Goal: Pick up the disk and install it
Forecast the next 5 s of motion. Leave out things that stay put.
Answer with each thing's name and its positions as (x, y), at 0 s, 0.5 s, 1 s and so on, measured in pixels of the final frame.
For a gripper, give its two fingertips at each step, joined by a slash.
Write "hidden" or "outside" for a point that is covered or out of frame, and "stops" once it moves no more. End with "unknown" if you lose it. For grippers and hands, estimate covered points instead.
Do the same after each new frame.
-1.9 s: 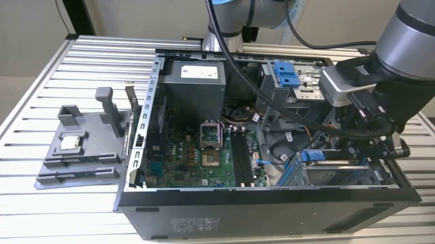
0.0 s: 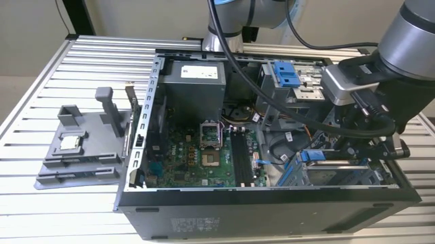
gripper: (346, 150)/(346, 150) (346, 151)/(346, 151) (347, 151)/(347, 151) (348, 151)/(348, 151) (347, 151)/(347, 151) (346, 153)/(346, 153) (345, 154)/(345, 154) (345, 154)/(345, 154) (345, 154)/(345, 154) (338, 138)/(358, 167) (336, 129)/(366, 171)

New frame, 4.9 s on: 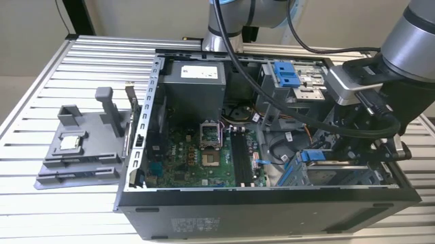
gripper: (336, 129)/(365, 171) (338, 127)/(367, 169) (340, 124)/(370, 166) (341, 123)/(372, 165) (342, 124)/(373, 167) (343, 127)/(375, 171) (343, 128)/(374, 172) (344, 129)/(371, 174) stops

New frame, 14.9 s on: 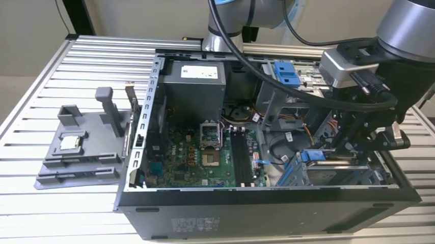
gripper: (344, 148)/(344, 148) (344, 148)/(344, 148) (333, 124)/(364, 165) (334, 124)/(364, 165) (337, 127)/(368, 170) (338, 130)/(369, 175) (339, 131)/(367, 175) (340, 131)/(363, 176) (340, 129)/(359, 174) (341, 131)/(360, 177) (343, 131)/(363, 177)

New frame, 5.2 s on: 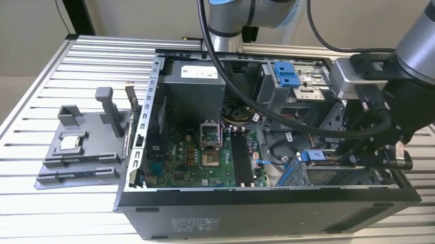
gripper: (345, 131)/(364, 177) (345, 133)/(365, 179) (345, 133)/(365, 179) (346, 133)/(365, 179) (346, 132)/(366, 178) (345, 127)/(364, 172) (343, 121)/(363, 164) (345, 126)/(368, 168) (345, 127)/(370, 166) (344, 126)/(372, 160) (340, 121)/(367, 151)

